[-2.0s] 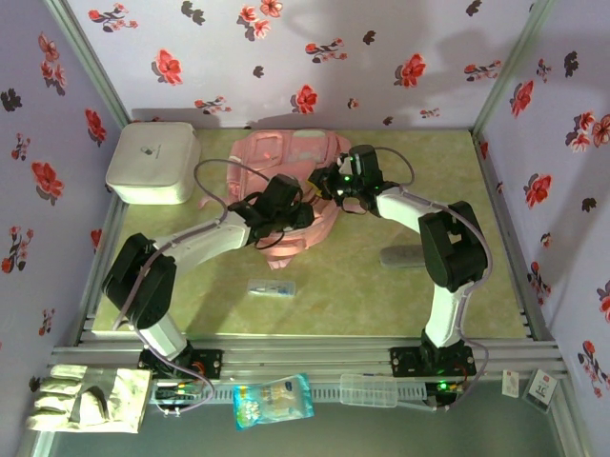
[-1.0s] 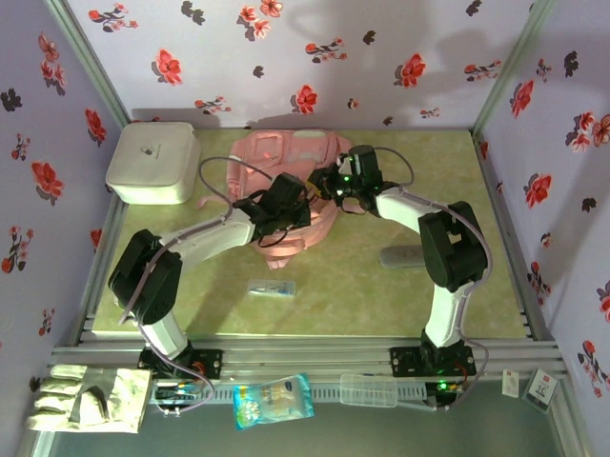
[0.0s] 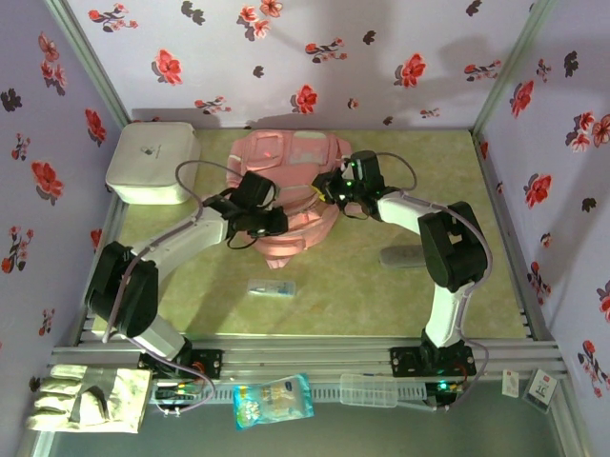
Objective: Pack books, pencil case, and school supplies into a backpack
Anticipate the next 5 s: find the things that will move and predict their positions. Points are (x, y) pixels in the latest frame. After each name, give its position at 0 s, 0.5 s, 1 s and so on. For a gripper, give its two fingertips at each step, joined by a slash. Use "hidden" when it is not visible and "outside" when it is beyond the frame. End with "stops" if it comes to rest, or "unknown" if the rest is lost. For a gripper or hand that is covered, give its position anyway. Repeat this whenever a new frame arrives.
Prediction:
pink backpack: (286, 189) (287, 189) (287, 189) (287, 189) (287, 189) (287, 189) (291, 189) (298, 188) (305, 187) (308, 187) (311, 187)
robot's left gripper: (282, 224)/(286, 224) (298, 216)/(310, 216) (298, 214)/(306, 213) (300, 213)/(303, 213) (278, 221)/(280, 221) (273, 222)/(282, 220) (273, 221)/(274, 221) (287, 214)/(288, 214) (316, 215)/(316, 215) (305, 218)/(305, 218) (293, 219)/(294, 219)
robot's right gripper: (311, 183)/(313, 186) (311, 182)/(312, 185) (311, 181)/(312, 184) (311, 181)/(312, 184) (311, 182)/(313, 185) (312, 182)/(314, 184) (315, 181)/(316, 184) (331, 176)/(334, 182) (328, 181)/(331, 192) (330, 187)/(331, 189) (335, 189)/(336, 191)

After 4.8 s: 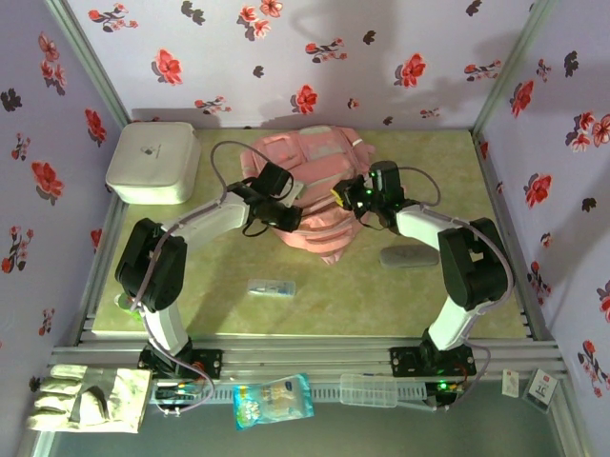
robot's left gripper: (296, 220)/(296, 220) (288, 217)/(288, 217) (275, 212)/(275, 212) (267, 194)/(267, 195) (245, 181)/(254, 185) (197, 175)/(231, 175) (187, 173)/(223, 171) (197, 173)/(232, 172) (259, 176)/(289, 190) (311, 188)/(322, 204) (316, 194)/(324, 208)
robot's right gripper: (333, 188)/(334, 190) (338, 189)/(339, 191) (340, 187)/(341, 189) (341, 185)/(342, 187) (340, 179)/(346, 191) (382, 205)/(404, 225) (396, 240)/(419, 265) (396, 247)/(414, 271) (400, 255)/(412, 269) (403, 239)/(415, 254) (403, 237)/(415, 252)

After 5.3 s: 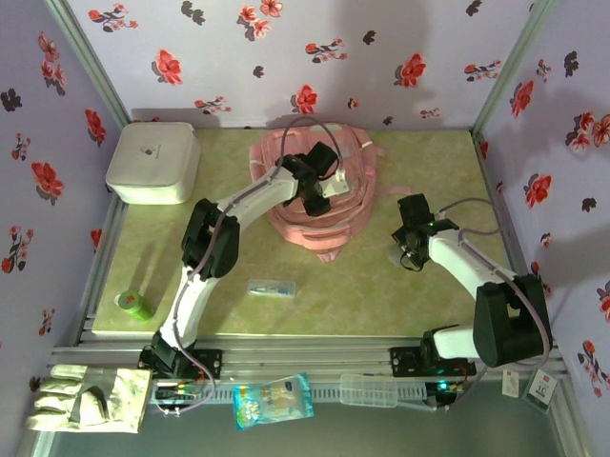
pink backpack: (315, 186) (316, 186) (319, 191) (321, 193) (320, 191) (319, 193) (322, 194) (327, 192) stops
gray oblong case: (411, 248) (397, 230) (370, 201) (348, 182) (333, 171) (327, 168) hidden hidden hidden hidden hidden
robot's left gripper: (317, 196)/(322, 206) (321, 189)/(321, 190) (326, 157)/(327, 157) (326, 147)/(326, 147) (318, 136)/(318, 136) (321, 141)/(321, 141) (349, 166)/(351, 166) (317, 163)/(337, 162) (275, 194)/(289, 184) (285, 199)/(295, 190) (294, 191)/(296, 189)
robot's right gripper: (402, 237)/(415, 251) (392, 223)/(404, 237) (359, 193)/(371, 204) (328, 172)/(338, 184) (318, 152)/(329, 169) (340, 175)/(348, 185) (381, 184)/(393, 197) (376, 189)/(393, 206) (356, 195)/(375, 211) (353, 195)/(373, 211) (347, 189)/(365, 202)

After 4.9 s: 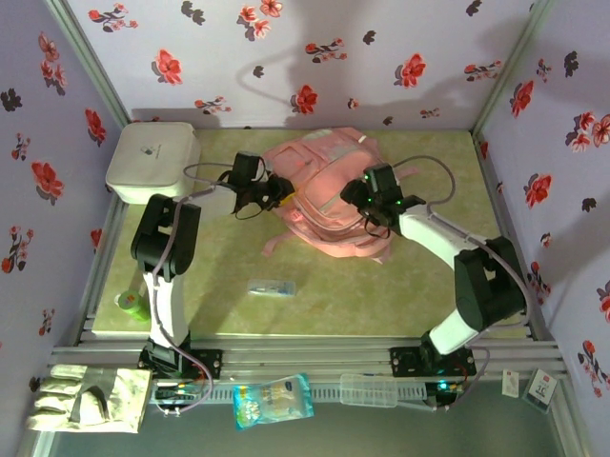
pink backpack: (327, 192) (333, 183) (333, 183) (334, 183) (336, 182) (338, 180) (339, 180) (342, 180) (340, 180) (334, 179) (316, 178)
robot's left gripper: (293, 193)/(296, 190) (297, 182)/(298, 180) (298, 183)/(299, 181) (301, 184)/(302, 182) (302, 184)/(303, 181) (305, 184)/(306, 181) (306, 184)/(307, 182) (307, 187)/(308, 185) (303, 187)/(304, 185) (299, 186)/(301, 184) (265, 189)/(276, 174)
robot's right gripper: (347, 191)/(365, 205) (355, 165)/(373, 177) (361, 180)/(384, 190) (303, 205)/(315, 209) (304, 201)/(312, 204) (313, 198)/(320, 200) (321, 202)/(322, 202) (340, 214)/(341, 214) (352, 218)/(354, 218) (366, 213)/(366, 213) (325, 210)/(325, 210)

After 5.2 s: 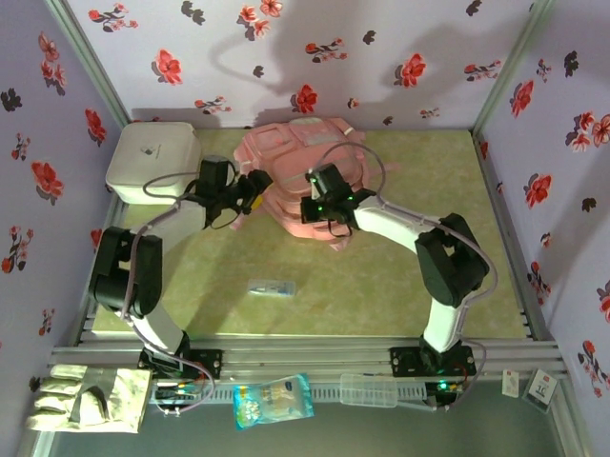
robot's left gripper: (262, 195)/(272, 180) (267, 195)/(271, 184) (270, 196)/(273, 188) (273, 189)/(273, 189) (269, 182)/(269, 181) (242, 190)/(252, 183) (246, 203)/(255, 191) (255, 200)/(257, 190) (257, 199)/(259, 189) (259, 195)/(259, 194) (253, 198)/(254, 197)
robot's right gripper: (302, 208)/(302, 208) (286, 204)/(286, 204) (286, 204)/(286, 204) (314, 200)/(315, 200) (333, 201)/(334, 201) (296, 211)/(296, 211) (286, 209)/(287, 209) (285, 208)/(286, 208) (285, 209)/(286, 209) (296, 208)/(296, 208) (324, 207)/(324, 207)

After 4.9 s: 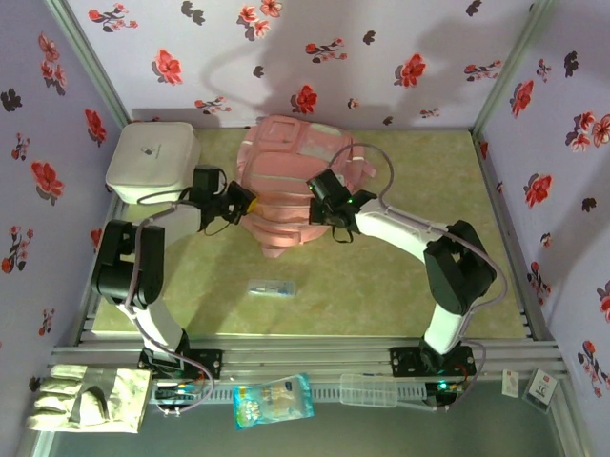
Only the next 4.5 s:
robot's right gripper: (321, 209)/(321, 209) (337, 194)/(337, 194) (339, 187)/(339, 187) (340, 178)/(340, 178) (343, 170)/(347, 170) (324, 166)/(344, 167) (299, 174)/(319, 174) (301, 187)/(320, 185) (312, 202)/(324, 199) (313, 203)/(325, 196)

